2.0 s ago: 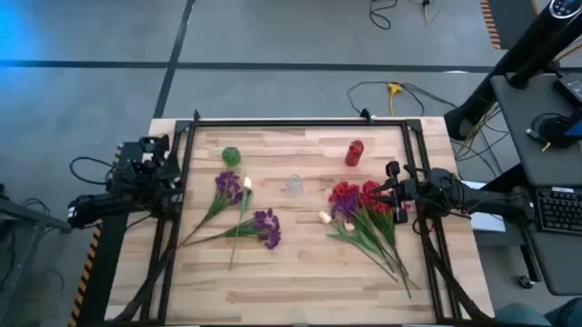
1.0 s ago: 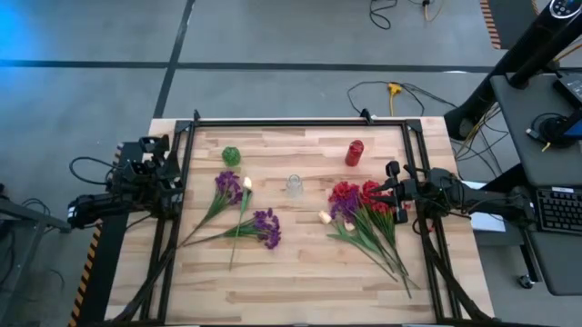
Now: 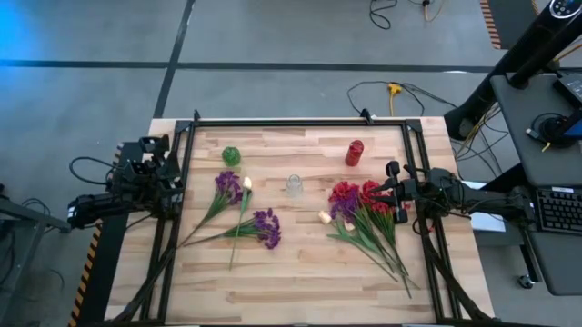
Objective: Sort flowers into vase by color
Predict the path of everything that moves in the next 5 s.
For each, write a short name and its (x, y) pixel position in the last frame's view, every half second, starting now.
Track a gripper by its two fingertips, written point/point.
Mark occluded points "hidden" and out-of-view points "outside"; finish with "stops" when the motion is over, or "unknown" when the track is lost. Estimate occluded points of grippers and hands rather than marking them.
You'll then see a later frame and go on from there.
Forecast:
robot's left gripper: (169, 137)/(176, 151) (179, 143)/(178, 156) (216, 175)/(209, 188) (217, 177)/(211, 190) (219, 155)/(219, 166) (225, 156)/(225, 166) (227, 158)/(227, 168) (236, 167)/(237, 177) (233, 157)/(236, 170) stops
robot's right gripper: (366, 198)/(365, 195) (366, 198)/(365, 195) (367, 196)/(366, 193) (367, 190)/(366, 188) (368, 180)/(367, 177) (361, 175)/(362, 173) (366, 179)/(368, 177) (374, 204)/(376, 201) (368, 222)/(369, 217) (363, 230)/(370, 215) (365, 227)/(370, 213)

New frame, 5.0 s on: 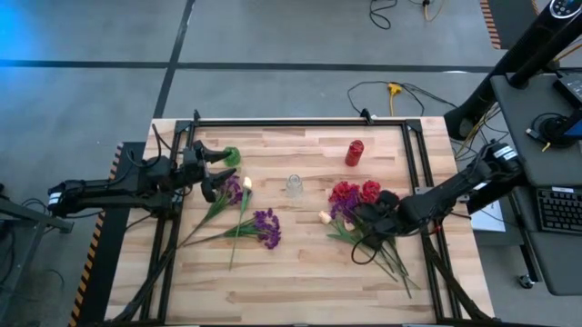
purple flower bunch: (358, 224) (358, 224) (360, 223) (361, 220) (353, 209) (341, 209) (343, 212) (346, 189) (350, 156) (348, 109) (353, 91)
robot's left gripper: (232, 154)/(237, 169) (234, 155)/(238, 170) (237, 156)/(241, 171) (236, 156)/(241, 171) (236, 156)/(241, 170) (235, 152)/(238, 165) (229, 144)/(230, 158) stops
robot's right gripper: (365, 227)/(370, 213) (361, 227)/(366, 217) (364, 223)/(365, 222) (363, 222)/(363, 221) (353, 212)/(353, 211) (342, 211)/(342, 211) (341, 214)/(341, 214) (345, 187)/(345, 187) (343, 161)/(343, 161) (345, 120)/(346, 120) (353, 102)/(353, 102)

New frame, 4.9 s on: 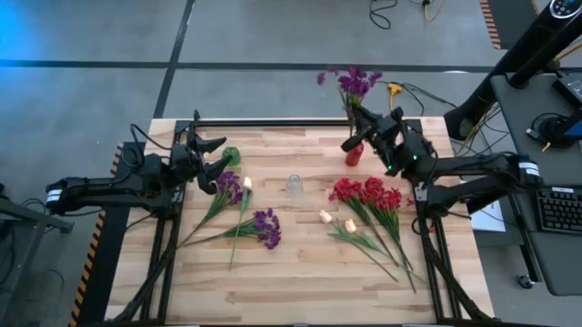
purple flower bunch: (352, 92) (356, 87) (362, 85) (365, 88) (366, 93) (369, 96) (372, 98) (376, 100) (375, 100) (370, 104) (361, 113)
robot's right gripper: (353, 104)/(353, 104) (361, 91)/(362, 91) (362, 97)/(362, 97) (364, 100)/(364, 99) (367, 104)/(367, 103) (375, 107)/(375, 107) (376, 107)/(376, 107) (375, 108)/(375, 107) (374, 108)/(375, 108) (372, 110)/(375, 107) (371, 111)/(376, 106)

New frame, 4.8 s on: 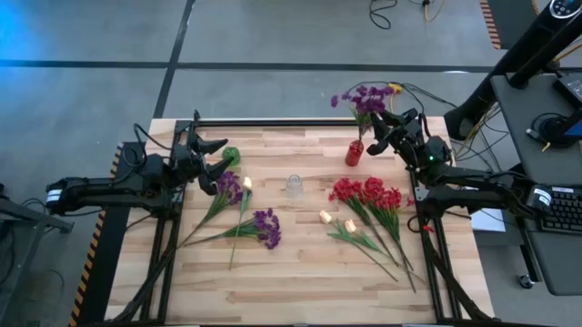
purple flower bunch: (364, 110) (358, 117) stops
robot's left gripper: (229, 142)/(234, 157) (229, 142)/(235, 158) (230, 143)/(235, 158) (231, 143)/(237, 159) (233, 143)/(238, 159) (235, 145)/(240, 161) (235, 145)/(239, 160) (235, 145)/(240, 160) (250, 161)/(253, 176) (236, 200)/(245, 212) (234, 205)/(244, 216)
robot's right gripper: (371, 111)/(376, 106) (370, 111)/(377, 105) (369, 110)/(377, 103) (358, 110)/(365, 101) (359, 104)/(366, 93) (355, 122)/(359, 110) (348, 160)/(349, 150) (344, 195)/(345, 185) (351, 214)/(352, 204) stops

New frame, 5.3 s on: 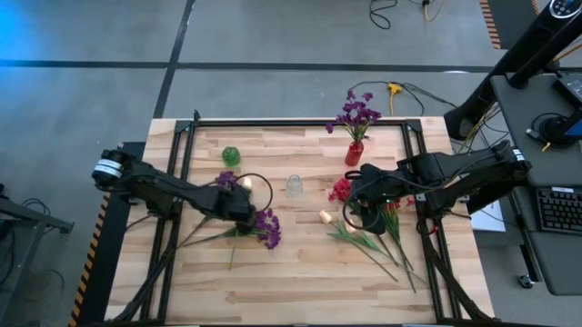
white tulip: (242, 213) (241, 213) (240, 213) (240, 211) (247, 201) (255, 178) (262, 154) (245, 137) (223, 110) stops
robot's left gripper: (234, 205)/(245, 215) (236, 207)/(244, 215) (239, 209)/(242, 212) (240, 211)/(240, 212) (244, 206)/(244, 206) (259, 180)/(259, 180) (264, 160)/(264, 160) (249, 142)/(249, 142) (228, 119)/(228, 119) (228, 114)/(228, 114) (225, 113)/(225, 113)
robot's right gripper: (351, 213)/(350, 203) (350, 213)/(350, 203) (350, 213)/(350, 203) (350, 213)/(350, 203) (350, 213)/(350, 203) (345, 213)/(344, 202) (343, 213)/(341, 202) stops

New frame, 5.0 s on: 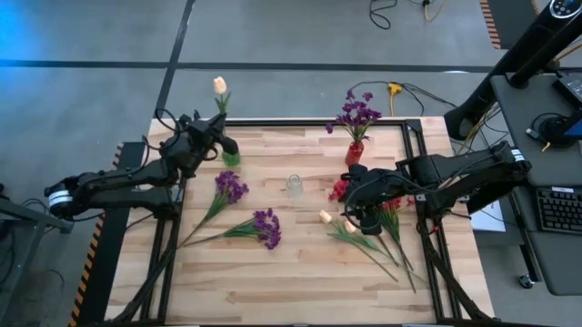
robot's left gripper: (225, 113)/(225, 113) (225, 113)/(225, 113) (223, 115)/(223, 115) (223, 115)/(224, 115) (222, 115)/(224, 116) (222, 115)/(225, 116) (221, 115)/(226, 117) (219, 118)/(228, 123) (223, 131)/(231, 138) (235, 159)/(240, 170) (239, 203)/(240, 215)

